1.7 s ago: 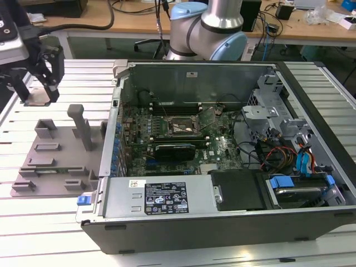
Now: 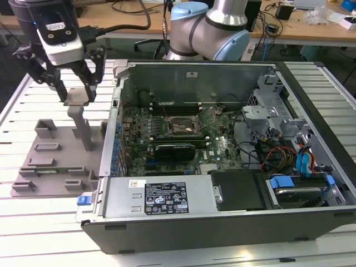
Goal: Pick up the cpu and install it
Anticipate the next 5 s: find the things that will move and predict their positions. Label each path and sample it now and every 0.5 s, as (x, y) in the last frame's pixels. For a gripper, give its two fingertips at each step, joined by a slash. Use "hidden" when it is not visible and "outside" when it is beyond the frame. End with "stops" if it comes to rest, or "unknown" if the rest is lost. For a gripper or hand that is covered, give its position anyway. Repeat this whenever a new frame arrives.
silver square CPU: (77, 97) (86, 97) (95, 97) (105, 97) (116, 97) (126, 97) (136, 97) (146, 97) (156, 97) (163, 97) (170, 97)
gripper: (95, 103)/(71, 103) (103, 103)/(79, 103) (112, 103)/(89, 103) (120, 103)/(97, 103) (130, 103)/(107, 103) (140, 103)/(118, 103) (151, 103)/(129, 103) (159, 102)/(137, 103) (167, 102)/(145, 102) (175, 102)/(153, 102) (181, 102)/(159, 102)

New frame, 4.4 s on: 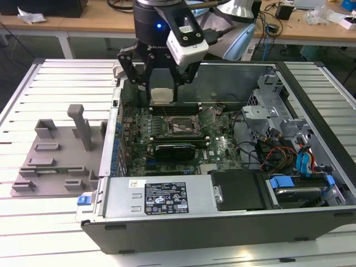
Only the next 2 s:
silver square CPU: (162, 97) (168, 97) (175, 97) (182, 97) (189, 97)
gripper: (174, 102)/(152, 102) (180, 102)/(158, 102) (186, 102)/(164, 102) (193, 102)/(171, 102) (200, 102)/(179, 102)

